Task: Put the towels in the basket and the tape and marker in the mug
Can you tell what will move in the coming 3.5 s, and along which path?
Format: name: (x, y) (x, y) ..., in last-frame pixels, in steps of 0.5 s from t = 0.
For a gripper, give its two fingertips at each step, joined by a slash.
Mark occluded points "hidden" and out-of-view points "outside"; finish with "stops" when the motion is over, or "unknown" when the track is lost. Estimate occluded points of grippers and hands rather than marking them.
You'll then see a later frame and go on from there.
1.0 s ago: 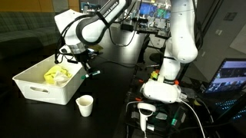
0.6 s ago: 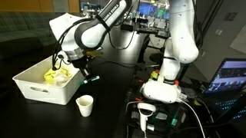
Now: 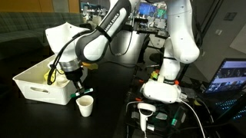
green and white marker: (82, 93) (74, 97) (73, 99) (78, 101) (82, 103) (85, 102) stops
gripper: (81, 92)/(82, 94) (73, 97)/(75, 99) (74, 99)/(75, 101) (76, 99)/(78, 101) (77, 94)/(80, 99) (79, 83)/(87, 93) (95, 67)/(100, 76) (115, 56)/(118, 64)

